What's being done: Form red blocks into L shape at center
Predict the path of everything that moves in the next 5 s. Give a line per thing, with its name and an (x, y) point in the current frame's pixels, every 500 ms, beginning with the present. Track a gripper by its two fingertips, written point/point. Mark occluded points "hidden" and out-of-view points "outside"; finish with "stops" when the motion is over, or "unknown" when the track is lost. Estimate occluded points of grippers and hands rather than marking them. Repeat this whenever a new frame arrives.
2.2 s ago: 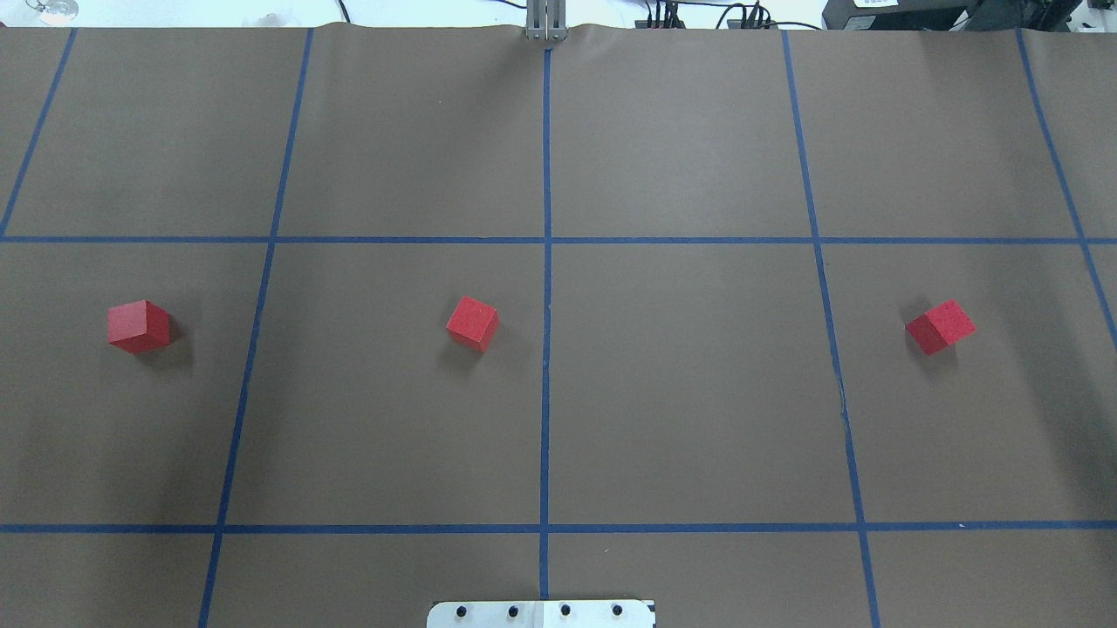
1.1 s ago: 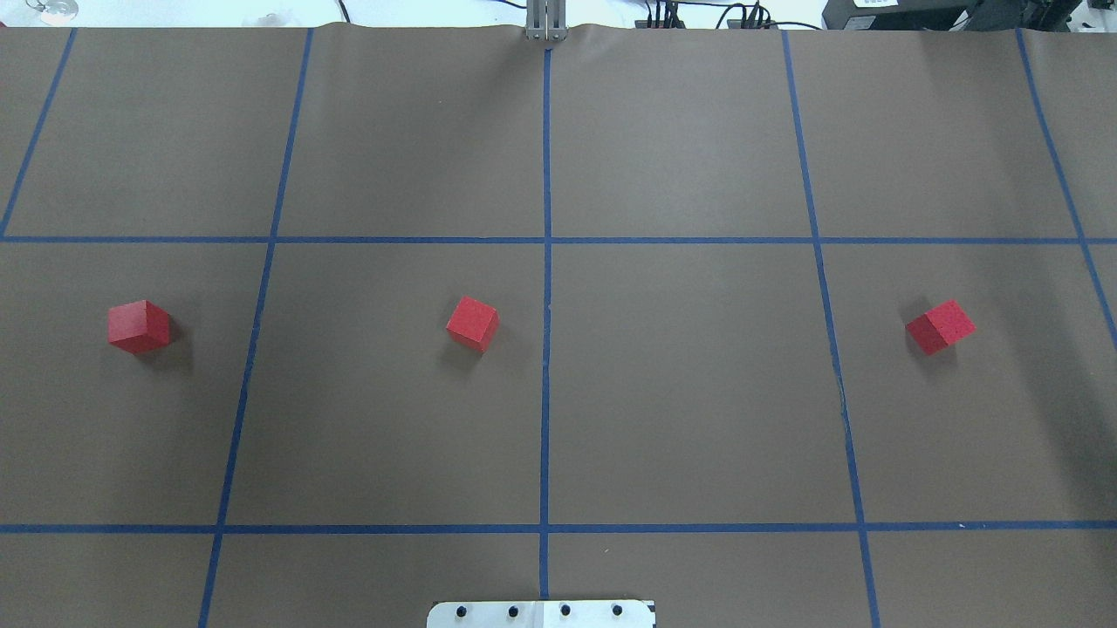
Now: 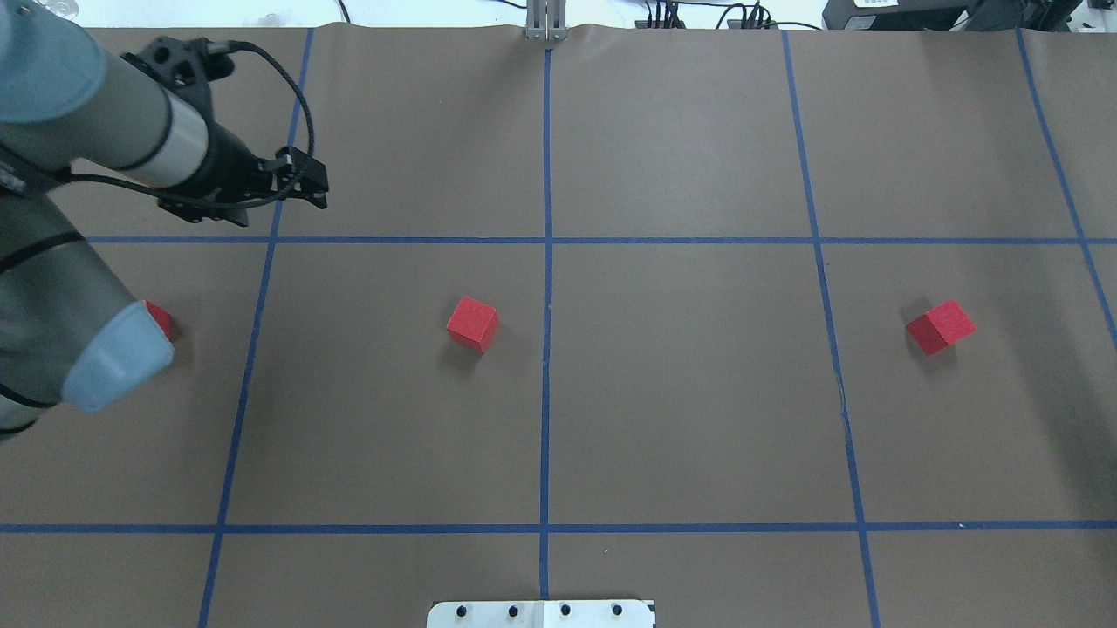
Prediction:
red block: (473, 323) (473, 323) (473, 323) (473, 323) (473, 323) (473, 323) (473, 322) (496, 309) (534, 284) (543, 279) (543, 281)
robot's left gripper: (269, 226)/(341, 211) (397, 258)/(467, 259) (423, 259)/(487, 274) (437, 282)/(498, 299) (446, 297)/(506, 315) (448, 313)/(506, 331) (452, 316)/(499, 330) (474, 305)/(508, 315) (518, 279)/(554, 283) stops

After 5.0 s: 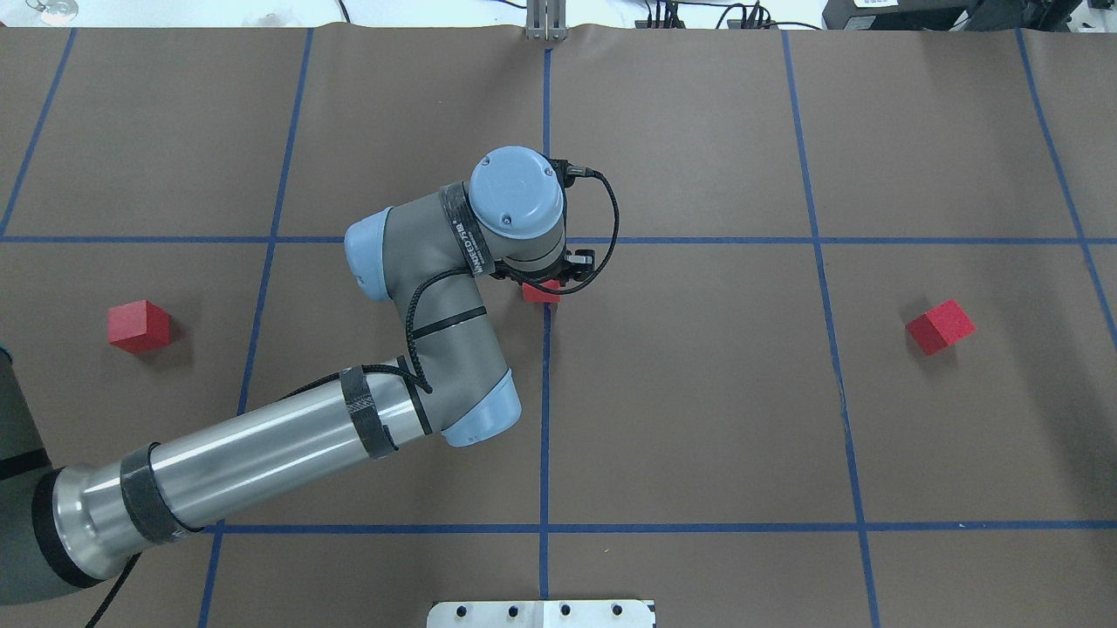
red block: (939, 326) (939, 326) (939, 326) (939, 326) (939, 326) (939, 326) (939, 326) (938, 325) (931, 318) (925, 312) (899, 290)
robot's left gripper: (524, 277)/(559, 278) (524, 275)/(569, 277) (514, 247)/(578, 248) (442, 190)/(511, 185) (307, 177)/(379, 172) (287, 178)/(359, 174) (284, 180)/(357, 176) (283, 180)/(356, 176) (283, 180)/(356, 176) (283, 182)/(355, 177) (255, 180)/(328, 178)
robot's right gripper: outside outside outside (1090, 229)/outside (985, 276)/(1039, 252) (949, 317)/(1000, 290) (940, 336)/(990, 308) (924, 348)/(973, 321) (913, 346)/(950, 326) (915, 338)/(944, 323) (870, 293)/(902, 281)

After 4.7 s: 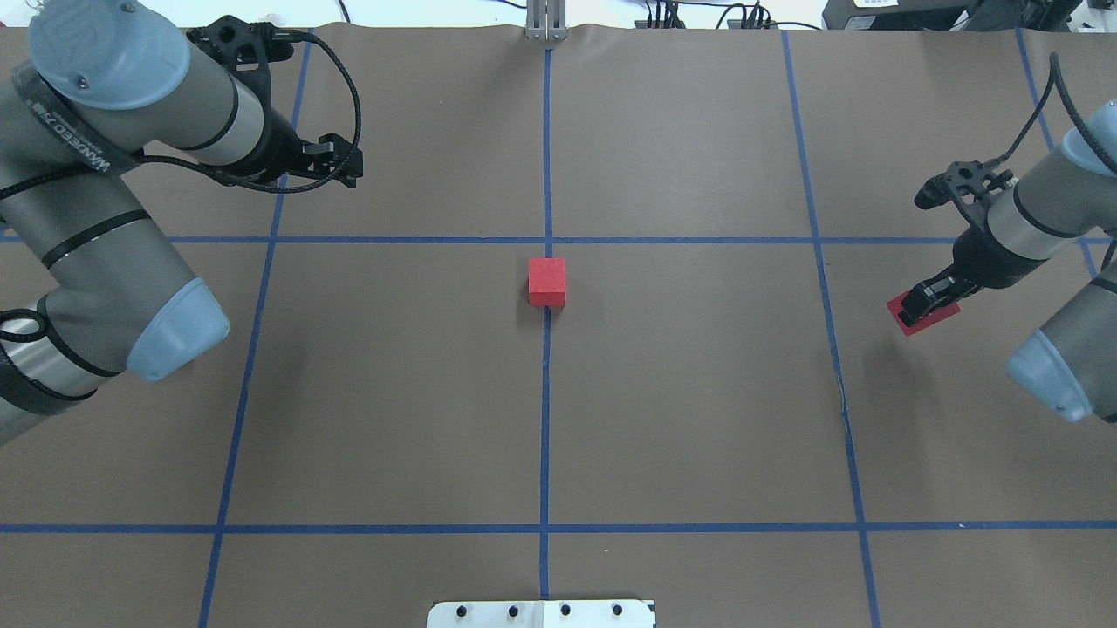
red block: (922, 309) (852, 280) (695, 295) (574, 327) (538, 333) (542, 329) (545, 323) stops
robot's left gripper: (278, 183)/(350, 179) (208, 175)/(281, 177) (95, 164)/(170, 172) (68, 167)/(144, 176) stops
robot's right gripper: (907, 322)/(936, 308) (788, 278)/(824, 269) (610, 313)/(651, 311) (532, 342)/(571, 340) (518, 339)/(555, 338) (525, 335)/(561, 334) (527, 329)/(564, 328) (531, 324)/(567, 323) stops

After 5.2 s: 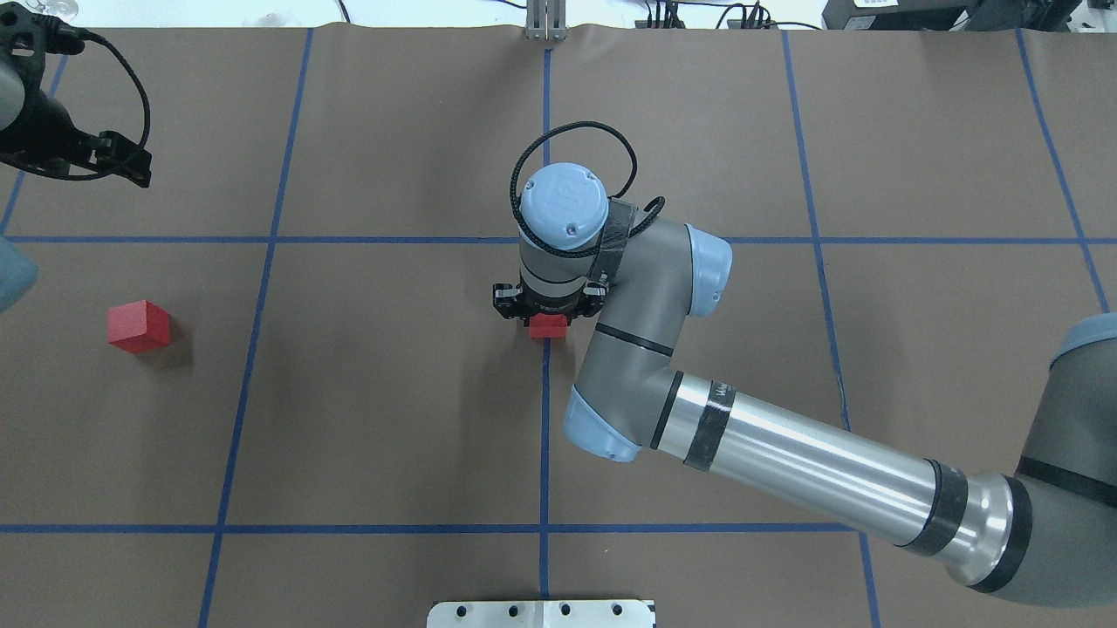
robot's left gripper: (68, 171)/(144, 180) (68, 172)/(144, 181) (68, 172)/(144, 181) (68, 172)/(144, 181) (54, 186)/(130, 193) (43, 231)/(114, 229) (90, 284)/(158, 278) (99, 311)/(167, 307) (98, 316)/(165, 313) (103, 316)/(168, 313) (118, 315)/(156, 313)
robot's right gripper: (531, 320)/(566, 319) (532, 319)/(567, 318) (518, 315)/(580, 313) (508, 300)/(572, 299) (522, 260)/(592, 261) (594, 227)/(667, 228) (624, 222)/(697, 222) (629, 223)/(702, 224) stops

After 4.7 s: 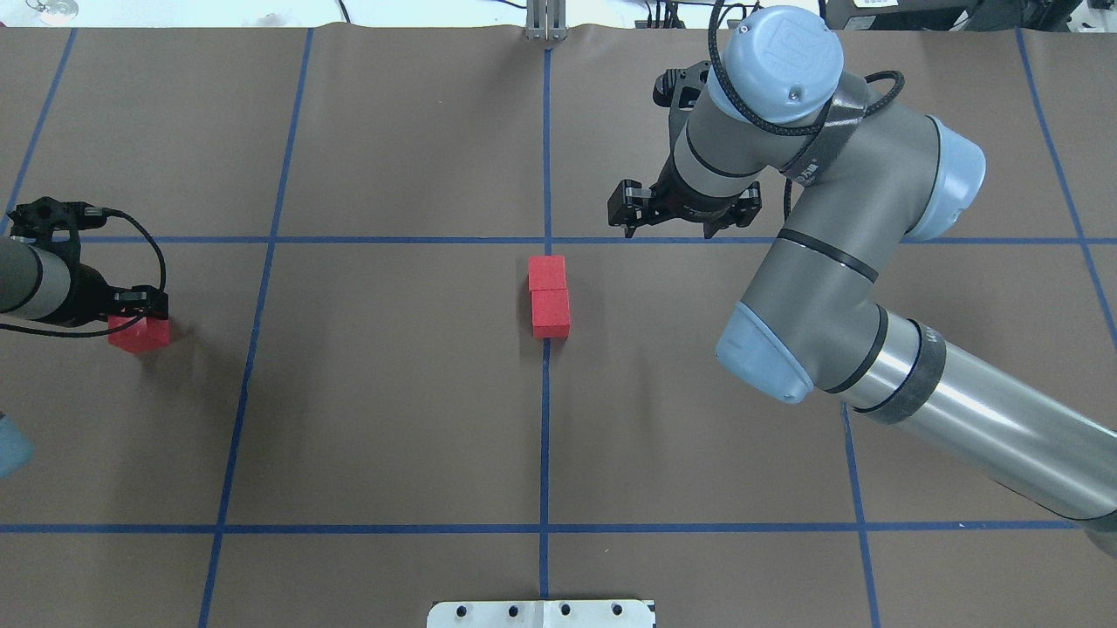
red block: (140, 326) (132, 329) (200, 281) (276, 244) (348, 249) (401, 255) (454, 260) (486, 267) (496, 273) (504, 277) (507, 277)
robot's left gripper: (112, 315)/(167, 312) (115, 313)/(156, 310) (160, 267)/(202, 258) (249, 246)/(283, 221) (369, 263)/(389, 231) (443, 248)/(454, 217) (463, 270)/(470, 239) (470, 279)/(471, 248) (484, 288)/(484, 257) (490, 295)/(491, 263) (493, 296)/(495, 264)
robot's right gripper: (631, 231)/(703, 231) (631, 227)/(703, 228) (692, 212)/(764, 206) (747, 217)/(815, 200) (774, 224)/(839, 206) stops

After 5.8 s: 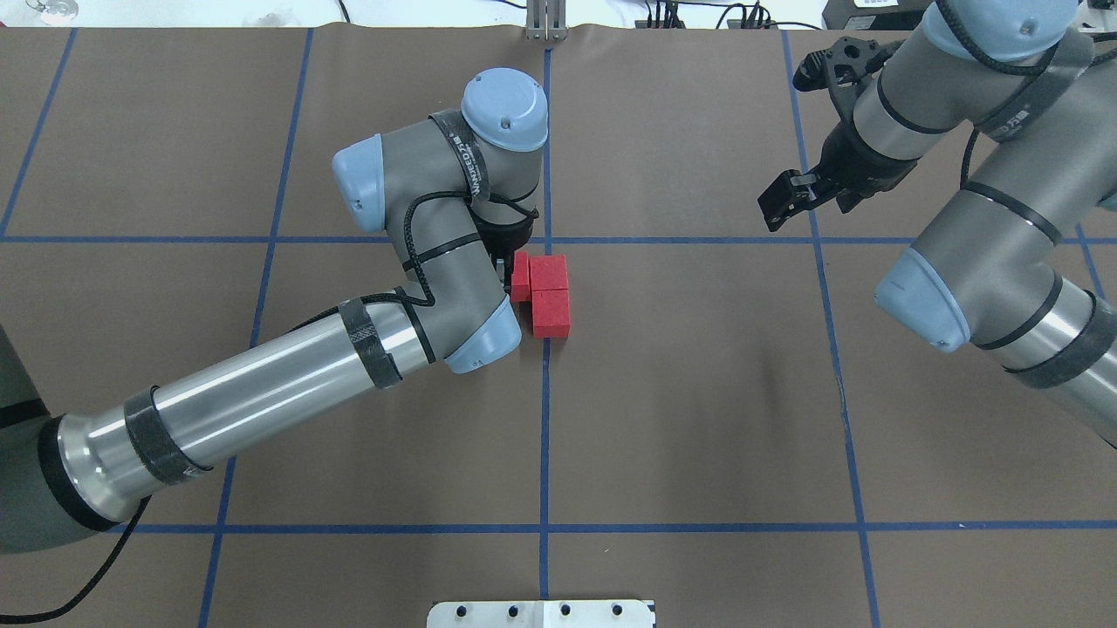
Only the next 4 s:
robot's left gripper: (497, 293)/(498, 261) (499, 294)/(500, 262) (498, 296)/(500, 261) (499, 299)/(500, 256) (486, 290)/(488, 235) (437, 252)/(453, 198) (315, 230)/(362, 186) (142, 184)/(217, 165) outside/(43, 154)
robot's right gripper: (771, 224)/(837, 207) (770, 224)/(836, 206) (770, 223)/(836, 206) (770, 224)/(836, 206) (769, 223)/(836, 206) (785, 202)/(853, 186) (816, 191)/(886, 173) (857, 171)/(930, 156) (965, 143)/(1043, 136)

